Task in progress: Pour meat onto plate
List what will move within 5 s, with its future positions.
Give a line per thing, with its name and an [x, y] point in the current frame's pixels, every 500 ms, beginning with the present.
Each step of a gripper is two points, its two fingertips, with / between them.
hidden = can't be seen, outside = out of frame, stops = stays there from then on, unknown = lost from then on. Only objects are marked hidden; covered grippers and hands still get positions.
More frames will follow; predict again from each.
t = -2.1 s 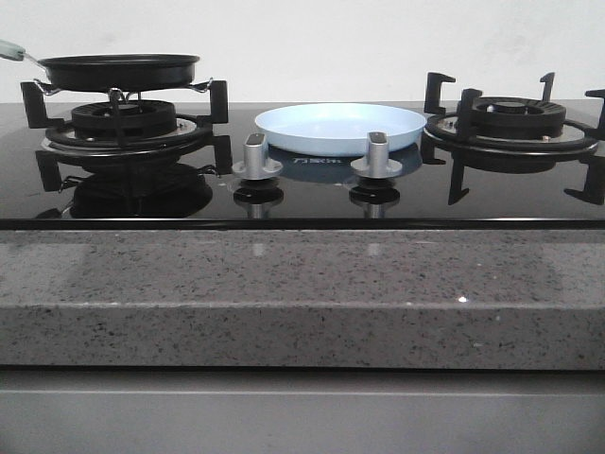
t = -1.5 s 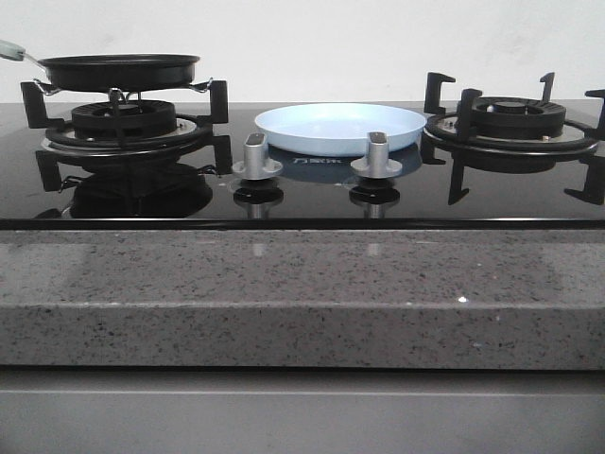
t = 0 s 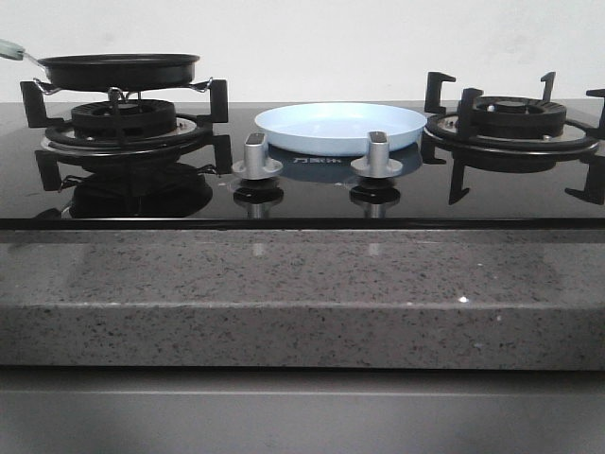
light blue plate: [340, 129] [340, 129] [340, 129] [340, 129] [340, 129] [340, 129] [334, 133] [331, 119] [329, 49] [346, 75] [360, 128]
robot's right gripper: outside outside outside [465, 16]/[505, 15] [425, 71]/[459, 69] [399, 111]/[430, 111] [401, 116]/[407, 117] [400, 101]/[402, 101] [419, 9]/[421, 10] [451, 43]/[454, 45] [463, 107]/[466, 108]

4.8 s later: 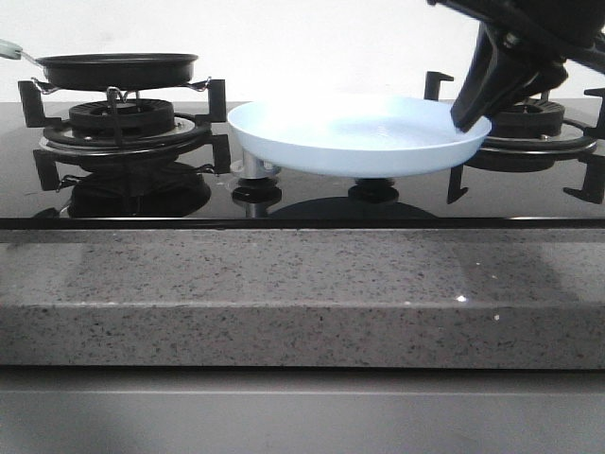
light blue plate: [359, 135] [360, 116] stops
black frying pan: [117, 71] [117, 71] [117, 71] [117, 71] [117, 71] [117, 70] [115, 68] [113, 61] hidden hidden [319, 1]
robot's left gripper: outside outside outside outside outside outside outside/[3, 36] outside outside outside outside
robot's right gripper: [463, 115]/[466, 116] [465, 91]/[468, 92] stops

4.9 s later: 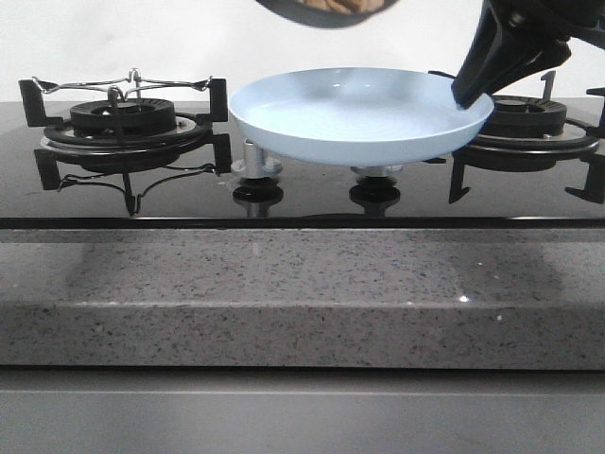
black frying pan: [320, 0] [317, 6] [325, 5] [335, 1] [231, 0] [130, 5] [121, 25] [113, 46] [118, 61] [126, 70] [127, 71]
brown meat pieces: [336, 0] [313, 28] [344, 97] [352, 116] stops

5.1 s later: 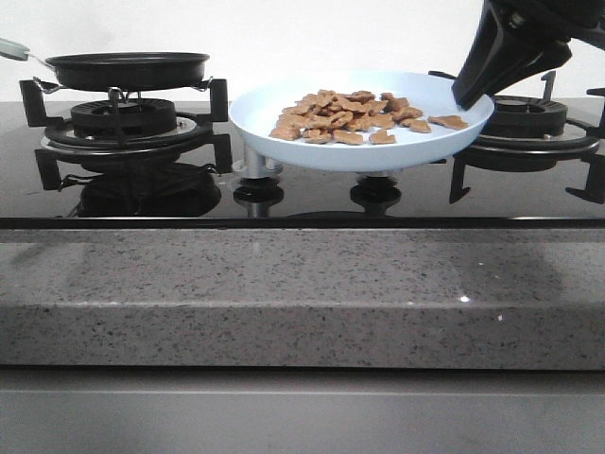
light blue plate: [360, 120] [360, 120] [360, 120] [360, 120] [360, 120] [342, 42] [313, 45] [309, 109] [307, 130] stops
brown meat pieces: [352, 117] [352, 117] [352, 117] [352, 117] [352, 117] [336, 39] [310, 42] [308, 109] [306, 130] stops
robot's right gripper: [464, 93]/[467, 94] [464, 93]/[467, 94] [464, 93]/[467, 94] [464, 93]/[467, 94] [464, 93]/[467, 94] [450, 14]/[453, 15] [395, 26]/[398, 27] [381, 91]/[383, 92] [377, 93]/[402, 98] outside outside

